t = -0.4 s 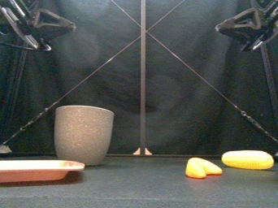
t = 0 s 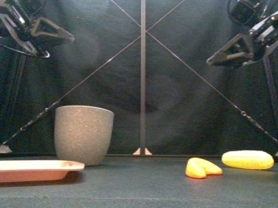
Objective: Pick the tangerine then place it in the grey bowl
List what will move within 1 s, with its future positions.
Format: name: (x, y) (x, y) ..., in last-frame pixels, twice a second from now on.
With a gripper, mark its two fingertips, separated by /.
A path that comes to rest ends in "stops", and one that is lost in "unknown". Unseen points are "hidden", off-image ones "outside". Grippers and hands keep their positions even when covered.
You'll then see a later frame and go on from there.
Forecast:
right gripper: (207, 61)/(209, 63) (172, 79)/(175, 82) (183, 116)/(175, 115)

